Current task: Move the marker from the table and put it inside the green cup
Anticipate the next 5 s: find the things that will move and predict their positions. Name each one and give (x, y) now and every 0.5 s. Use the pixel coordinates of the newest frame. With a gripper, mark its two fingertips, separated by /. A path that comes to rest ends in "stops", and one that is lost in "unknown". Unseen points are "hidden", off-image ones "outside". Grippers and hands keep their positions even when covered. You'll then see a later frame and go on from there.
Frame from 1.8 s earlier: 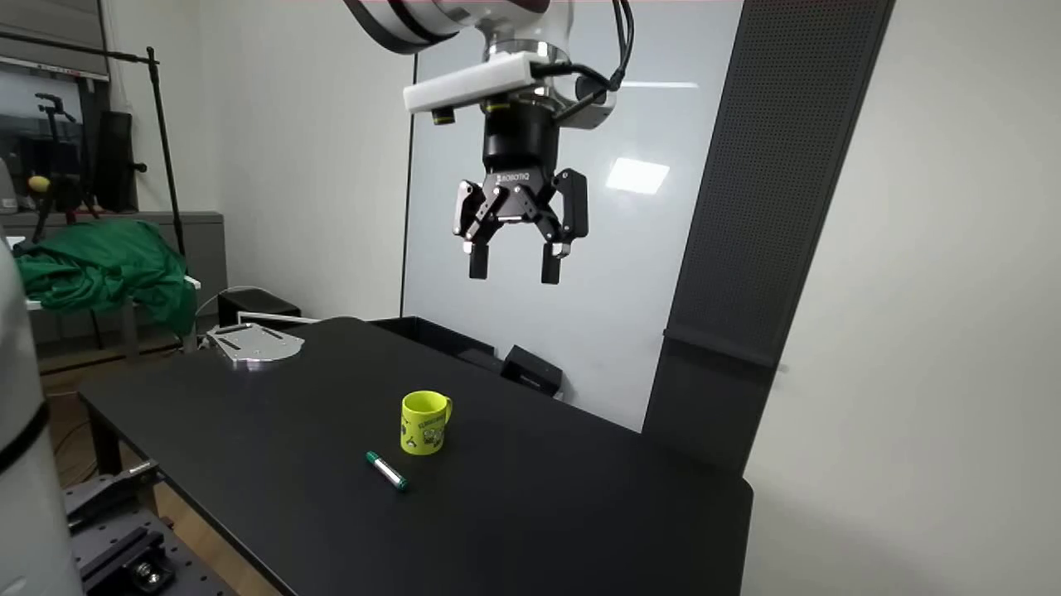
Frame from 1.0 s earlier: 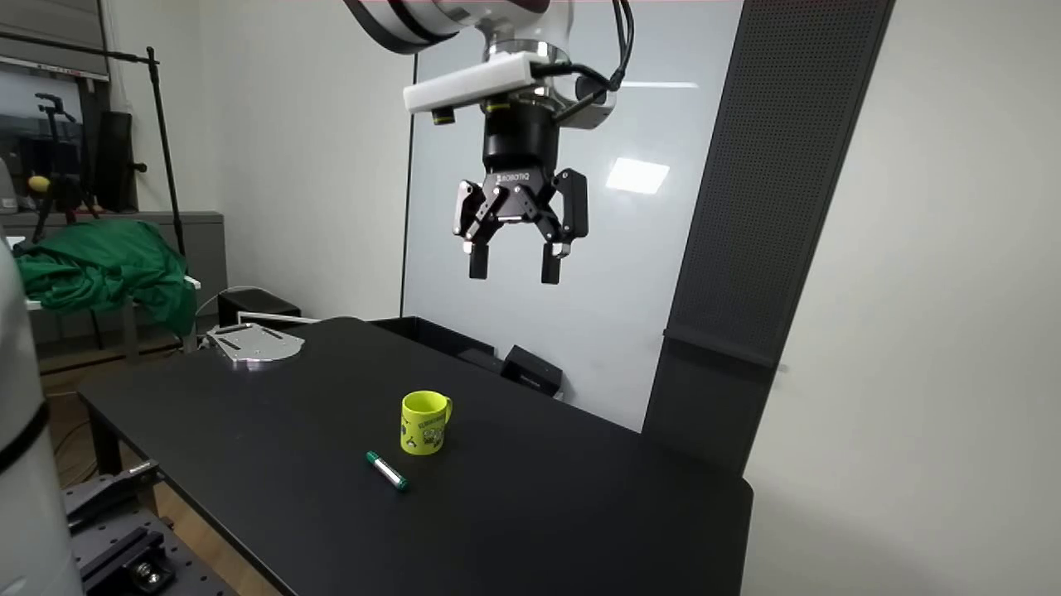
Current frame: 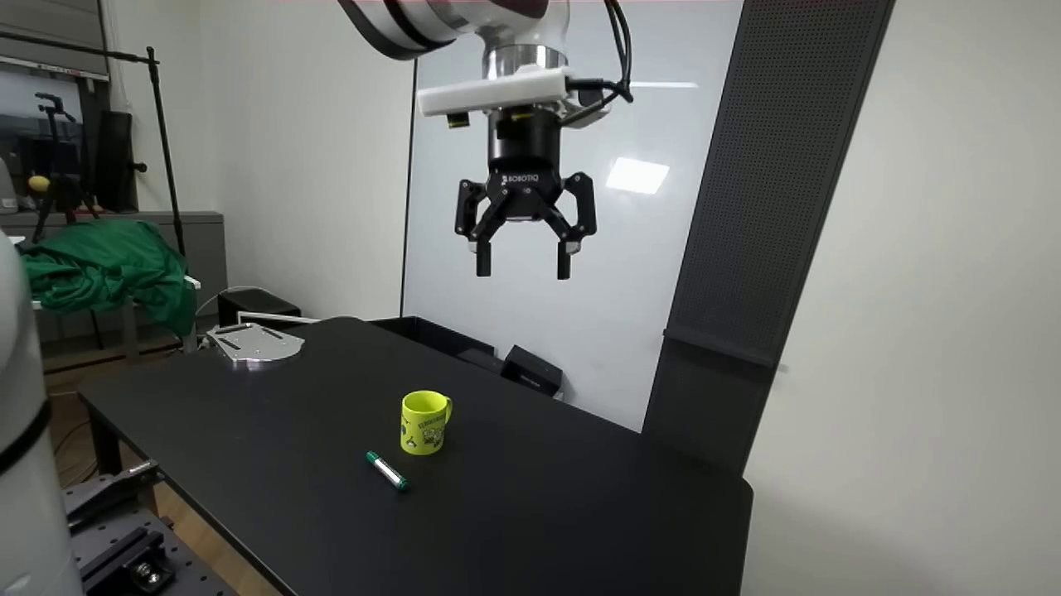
gripper: (562, 277)/(489, 275) (549, 277)/(479, 278) (494, 287)/(431, 290) (452, 281)/(403, 292) (404, 271)/(361, 285) (400, 276)/(356, 289) (402, 277)/(359, 290) (423, 306)/(382, 322) (443, 355)/(405, 373) (444, 383)/(408, 402) (424, 394)/(387, 411)

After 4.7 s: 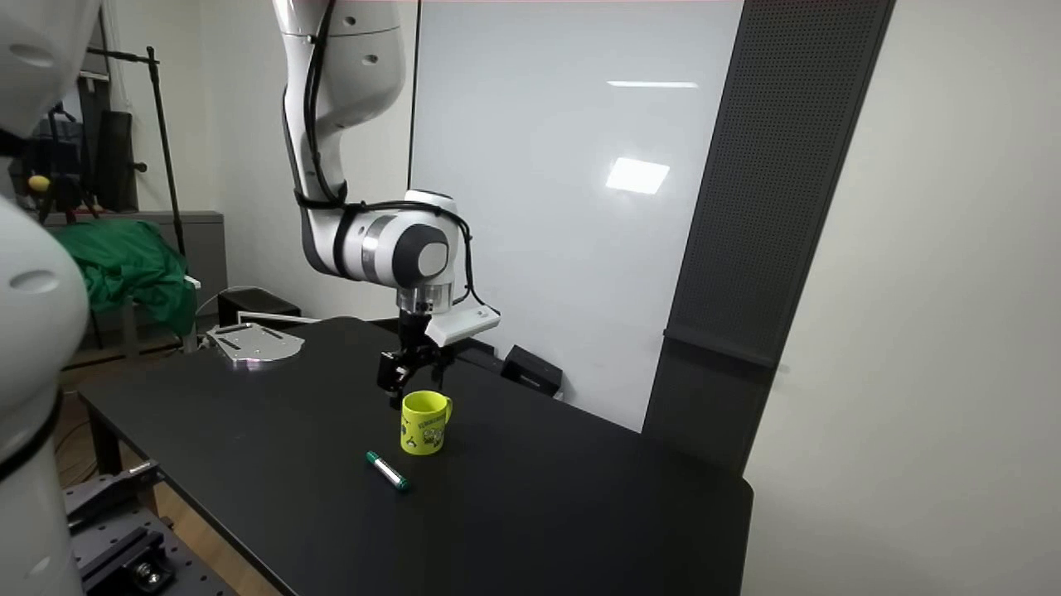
green and white marker: (386, 470) (386, 470) (386, 470) (386, 470) (386, 470) (386, 470) (385, 472) (394, 474) (414, 453) (438, 419) (453, 391)
gripper: (435, 388)/(398, 406) (425, 394)/(388, 411) (424, 406)/(385, 423) (414, 448)/(371, 463) (412, 463)/(369, 479) (408, 468)/(365, 484) (402, 479)/(376, 490) (405, 483)/(395, 487) (437, 467)/(427, 471) (461, 420)/(453, 423) (474, 386)/(468, 391)

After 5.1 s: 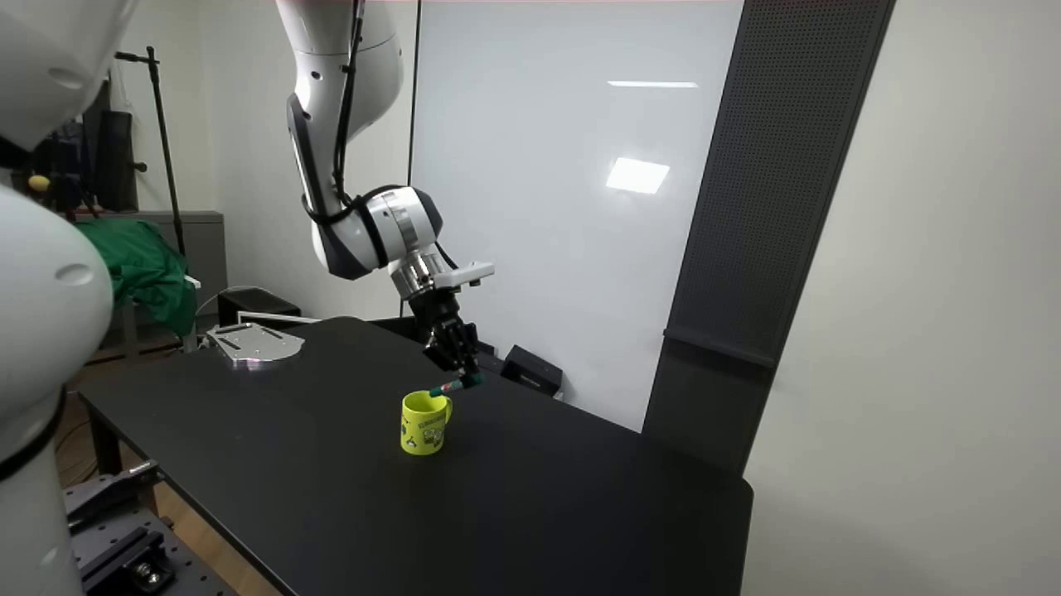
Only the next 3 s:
green and white marker: (456, 384) (461, 379) (454, 385) (439, 401) (434, 407) (431, 410) (428, 414)
gripper: (476, 380)/(471, 385) (481, 372)/(477, 377) (473, 376)/(469, 381) (457, 392)/(454, 397) (455, 390)/(444, 407) (463, 373)/(447, 396) (470, 355)/(453, 379)

